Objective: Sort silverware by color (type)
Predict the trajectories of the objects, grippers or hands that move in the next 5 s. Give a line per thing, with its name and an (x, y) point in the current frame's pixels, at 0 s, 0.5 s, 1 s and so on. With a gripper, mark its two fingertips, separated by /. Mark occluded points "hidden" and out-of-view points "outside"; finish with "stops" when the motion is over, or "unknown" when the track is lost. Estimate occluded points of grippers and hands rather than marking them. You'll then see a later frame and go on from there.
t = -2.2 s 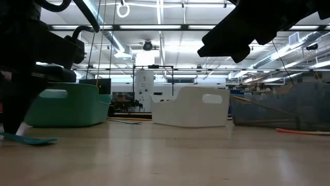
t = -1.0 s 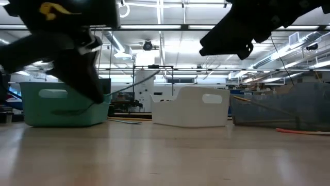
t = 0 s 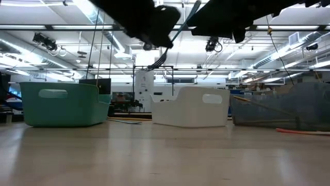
teal-handled fork: (174, 38) (186, 27) (190, 18) (192, 24) (191, 38) (189, 57) (191, 67) (193, 67) (191, 68) (191, 74) (194, 80)
robot's left gripper: (170, 45)/(171, 46) (189, 26)/(190, 26) (193, 14)/(193, 14) (191, 14)/(198, 14) (177, 7)/(180, 7) (122, 7)/(113, 3) (108, 39)/(98, 38) (100, 24)/(89, 20) (105, 27)/(98, 23) (116, 20)/(110, 15) (123, 18)/(120, 12)
robot's right gripper: (188, 25)/(192, 34) (187, 10)/(194, 17) outside/(192, 3) (190, 7)/(190, 8) (183, 28)/(183, 28) (177, 54)/(177, 54) (178, 68)/(178, 68) (183, 63)/(183, 63) (179, 62)/(179, 62) (181, 72)/(181, 72) (185, 83)/(185, 83)

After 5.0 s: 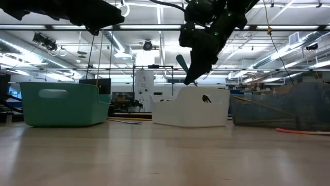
teal-handled fork: (194, 80) (200, 84) hidden hidden hidden hidden hidden hidden hidden hidden hidden
robot's left gripper: (123, 18)/(120, 12) (123, 20)/(120, 13) (123, 20)/(120, 13) (122, 25)/(118, 19) (117, 45)/(116, 39) (115, 71)/(117, 68) (108, 81)/(112, 78) (113, 88)/(117, 87) (120, 96)/(124, 96) (123, 109)/(128, 110) (117, 121)/(121, 123)
robot's right gripper: (185, 83)/(185, 83) (192, 86)/(192, 86) (190, 85)/(190, 87) (185, 73)/(187, 76) (170, 58)/(170, 62) (170, 53)/(170, 58) (167, 47)/(168, 54) (167, 44)/(168, 51) (170, 42)/(170, 49) (173, 38)/(172, 45) (175, 35)/(173, 43)

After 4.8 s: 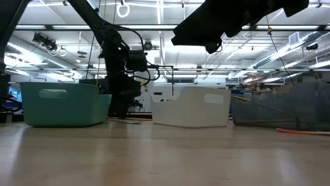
copper fork: (130, 119) (129, 119) (130, 105) (151, 84) (170, 61) (181, 36) (184, 25) (188, 14) (190, 17) (193, 24) (203, 34)
teal-handled fork: (122, 121) (125, 120) (134, 121) stops
robot's left gripper: (120, 118)/(124, 119) (118, 122)/(119, 123) (128, 109)/(129, 109) (153, 83)/(154, 82) (171, 60)/(171, 60) (186, 30)/(186, 29) (194, 8)/(194, 7) (195, 2)/(195, 1) (195, 1)/(196, 0) (193, 10)/(195, 5) (180, 40)/(183, 35)
robot's right gripper: (174, 35)/(173, 43) (175, 35)/(173, 43) (185, 62)/(185, 66) (183, 69)/(185, 72) (192, 43)/(195, 46) (194, 25)/(196, 31) (194, 1)/(195, 8) outside outside (193, 1)/(193, 2) (197, 36)/(198, 37)

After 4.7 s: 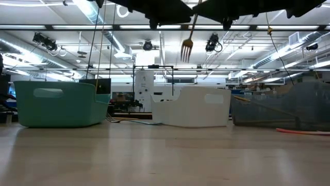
copper fork: (193, 27) (209, 39) (230, 46) (261, 63) (272, 80) (271, 95) (270, 106) stops
robot's left gripper: (190, 19)/(193, 13) (177, 45)/(180, 40) (174, 48)/(177, 42) (172, 51)/(175, 46) (171, 52)/(174, 47) (168, 55)/(170, 51) (166, 57)/(168, 53) stops
robot's right gripper: (193, 10)/(193, 11) (204, 44)/(205, 45) (223, 36)/(224, 37) (248, 58)/(248, 59) (267, 80)/(267, 81) (273, 85)/(272, 86) (256, 79)/(255, 80) (254, 98)/(252, 98) (259, 106)/(257, 106) (258, 99)/(258, 99) (258, 100)/(256, 100)

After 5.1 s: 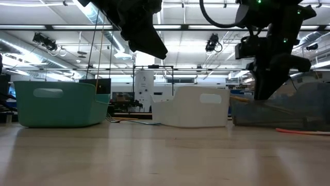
copper fork: (270, 106) (270, 106) (275, 99) (279, 92) (282, 97) (284, 107) stops
translucent gray bin: (285, 107) (285, 108) (286, 108) (287, 107) (291, 108) stops
gold utensil: (268, 107) (268, 107) (270, 107) (272, 107) (276, 107) stops
robot's left gripper: (165, 58)/(166, 53) (165, 58)/(166, 53) (165, 57)/(166, 53) (165, 57)/(166, 53) (165, 57)/(166, 52) (165, 57)/(166, 52) (155, 66)/(155, 62) (144, 68)/(143, 66) (135, 59)/(135, 57) (142, 66)/(142, 66) (140, 73)/(141, 74)
robot's right gripper: (259, 103)/(256, 102) (261, 113)/(259, 112) (259, 107)/(258, 107) (262, 98)/(262, 98) (270, 99)/(270, 99) (276, 99)/(276, 99) (258, 83)/(258, 82) (226, 78)/(227, 78) (212, 90)/(213, 90) (211, 101)/(212, 101) (215, 106)/(215, 106)

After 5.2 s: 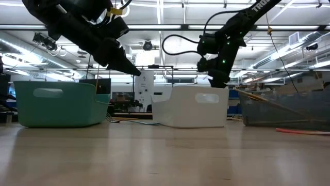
robot's left gripper: (140, 74)/(140, 74) (140, 73)/(141, 74) (141, 72)/(141, 73) (141, 72)/(142, 72) (142, 71)/(142, 71) (142, 71)/(142, 71) (143, 69)/(144, 69) (143, 69)/(143, 69) (145, 66)/(146, 65) (143, 68)/(144, 67) (141, 72)/(142, 71)
robot's right gripper: (211, 101)/(212, 101) (211, 99)/(212, 99) (215, 102)/(216, 102) (217, 103)/(218, 103) (215, 102)/(216, 103) (231, 112)/(231, 112) (233, 118)/(234, 118) (242, 122)/(242, 122) (242, 121)/(242, 121) (232, 109)/(232, 109) (214, 102)/(214, 103)

